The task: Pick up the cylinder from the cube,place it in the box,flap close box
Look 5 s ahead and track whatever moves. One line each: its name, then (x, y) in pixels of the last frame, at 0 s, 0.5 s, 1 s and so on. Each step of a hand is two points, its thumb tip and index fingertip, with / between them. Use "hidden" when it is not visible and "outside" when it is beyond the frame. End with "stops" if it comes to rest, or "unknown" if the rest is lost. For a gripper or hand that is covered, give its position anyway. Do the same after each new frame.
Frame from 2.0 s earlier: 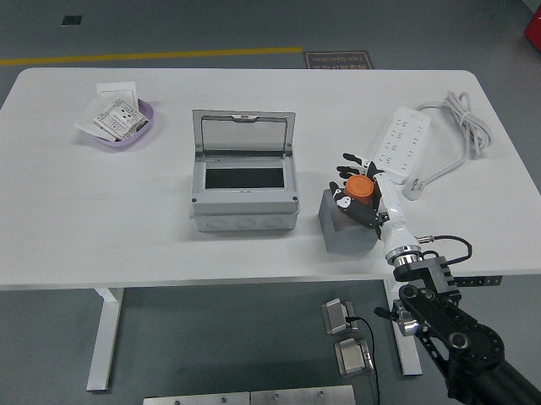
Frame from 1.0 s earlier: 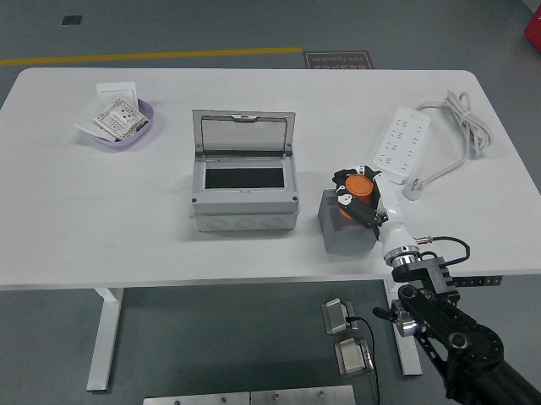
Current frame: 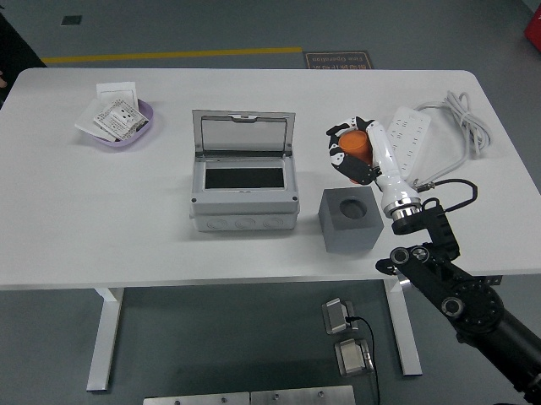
orange cylinder: (356, 155) (307, 159) (271, 168) (273, 163) (268, 160) (263, 163) (265, 166) (266, 165) (265, 161) (260, 161) (261, 164)
grey box with transparent flap: (244, 172) (244, 172) (244, 172) (244, 172) (245, 175) (248, 178) (252, 177) (260, 175) stops
black and white robot hand: (333, 146)/(328, 132) (283, 162)/(279, 139) (246, 173)/(241, 150) (250, 170)/(244, 149) (244, 167)/(237, 148) (238, 171)/(231, 150) (240, 173)/(234, 152) (242, 172)/(235, 151) (242, 169)/(234, 148) (237, 171)/(229, 149) (238, 173)/(231, 151)
human hand on the left: outside (162, 8)/(158, 19) (227, 63)/(221, 79) (244, 124)/(231, 134) (242, 137)/(229, 148) (242, 131)/(233, 145) (217, 122)/(199, 136) (224, 133)/(214, 150) (217, 115)/(199, 137) (201, 73)/(195, 88) (187, 71)/(177, 99)
human hand on the right: outside outside (267, 56)/(271, 61) (314, 62)/(320, 65) (310, 59)/(315, 62) (312, 59)/(317, 62) (301, 83)/(309, 92) (294, 127)/(311, 146) (274, 120)/(290, 134) (251, 120)/(260, 133) (249, 116)/(257, 137)

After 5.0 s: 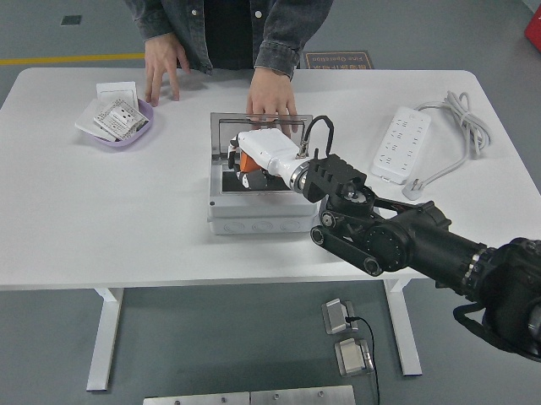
orange cylinder: (261, 164) (262, 165) (259, 181) hidden (259, 179) stops
grey box with transparent flap: (262, 175) (262, 175) (262, 175) (262, 175) (262, 175) (262, 175) (262, 175) (262, 185) (262, 190) stops
black and white robot hand: (238, 173)/(231, 151) (237, 174)/(227, 150) (221, 185)/(224, 153) (178, 200)/(183, 169) (191, 127)/(200, 94) (236, 94)/(249, 66) (247, 116)/(258, 90) (240, 146)/(248, 120) (240, 160)/(244, 132) (252, 163)/(255, 134) (284, 147)/(289, 117)
human hand on the left: (187, 71)/(177, 99) (188, 71)/(178, 100) (189, 72)/(178, 100) (190, 72)/(178, 100) (190, 72)/(178, 100) (190, 72)/(178, 100) (190, 72)/(178, 100) (190, 72)/(178, 100) (191, 71)/(178, 100) (130, 50)/(119, 70) (35, 20)/(30, 28)
human hand on the right: (249, 116)/(257, 137) (251, 111)/(258, 139) (252, 110)/(258, 143) (253, 109)/(257, 148) (253, 109)/(256, 149) (253, 109)/(256, 149) (252, 109)/(256, 149) (252, 109)/(256, 148) (252, 109)/(256, 146) (244, 83)/(253, 105) (231, 45)/(249, 45)

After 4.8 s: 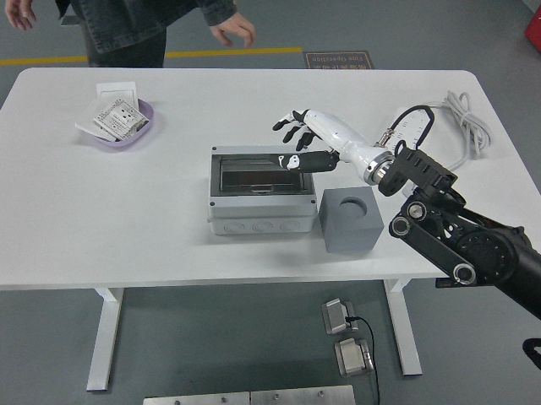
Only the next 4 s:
black and white robot hand: (270, 158)/(274, 128) (304, 131)/(312, 100) (347, 133)/(357, 107) (373, 149)/(381, 129) (383, 151)/(392, 131) (385, 146)/(394, 128) (389, 136)/(395, 121) (393, 132)/(397, 116) (397, 130)/(399, 113)

